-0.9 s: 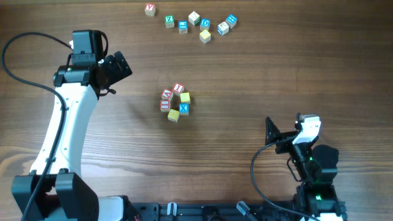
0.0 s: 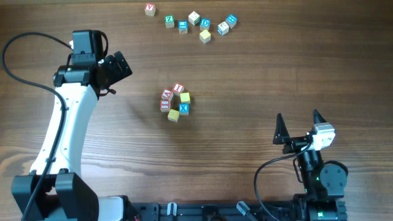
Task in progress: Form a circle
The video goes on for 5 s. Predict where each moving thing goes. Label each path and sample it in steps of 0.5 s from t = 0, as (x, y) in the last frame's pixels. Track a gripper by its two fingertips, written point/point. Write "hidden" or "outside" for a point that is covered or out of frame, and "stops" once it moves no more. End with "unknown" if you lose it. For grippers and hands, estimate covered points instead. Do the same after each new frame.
robot's left gripper: (94, 81)/(122, 67) (94, 81)/(122, 67) (93, 81)/(122, 66) (108, 88)/(134, 76) (100, 99)/(128, 91) (106, 119)/(133, 112) (104, 124)/(132, 117) (98, 120)/(129, 115) stops

